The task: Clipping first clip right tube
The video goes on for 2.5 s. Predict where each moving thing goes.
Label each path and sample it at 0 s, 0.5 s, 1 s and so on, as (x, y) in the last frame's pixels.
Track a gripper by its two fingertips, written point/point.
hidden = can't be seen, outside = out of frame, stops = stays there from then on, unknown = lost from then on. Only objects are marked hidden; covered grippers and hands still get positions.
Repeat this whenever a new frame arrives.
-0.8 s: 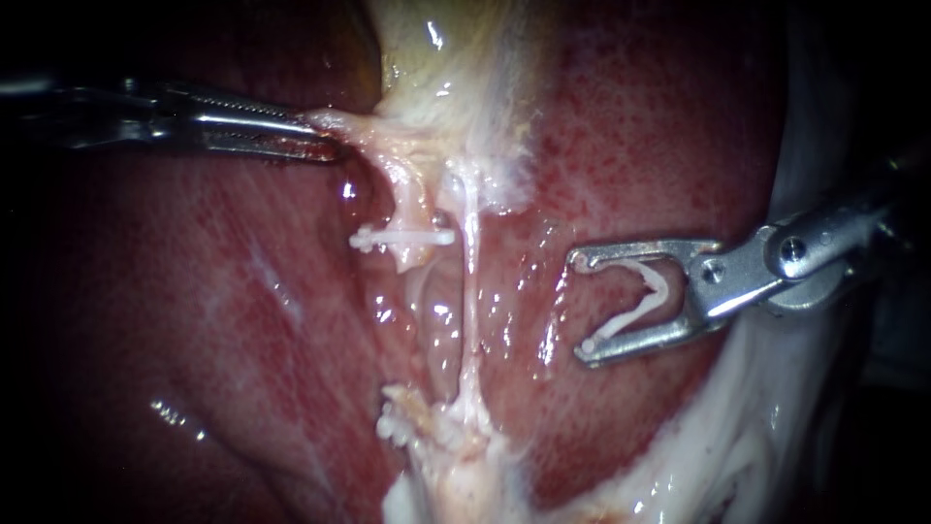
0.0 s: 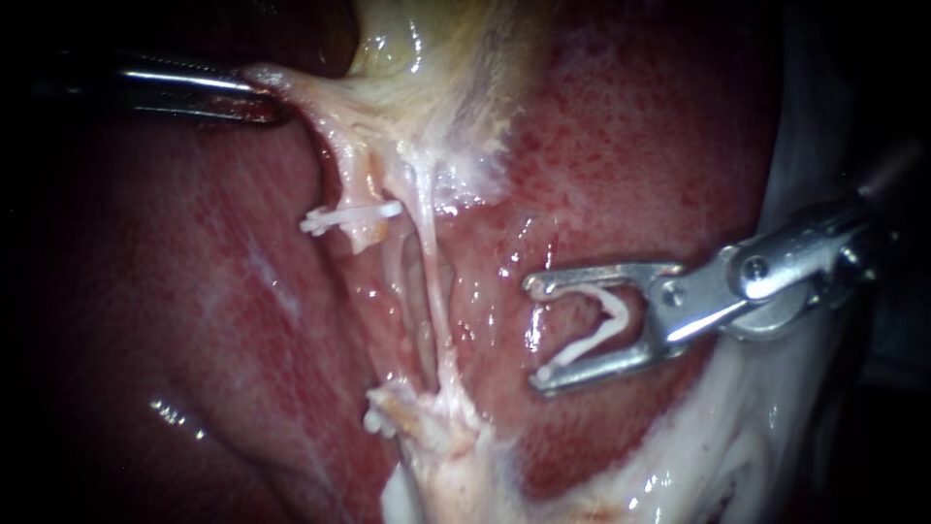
white V-shaped surgical clip: (585, 326) (518, 344) (464, 351) (453, 355) (442, 360) (433, 364)
right gripper: (527, 285)/(535, 383) (470, 310)/(468, 392) (420, 322)/(412, 396) (406, 337)/(401, 393) (391, 353)/(391, 391) (380, 365)/(383, 389)

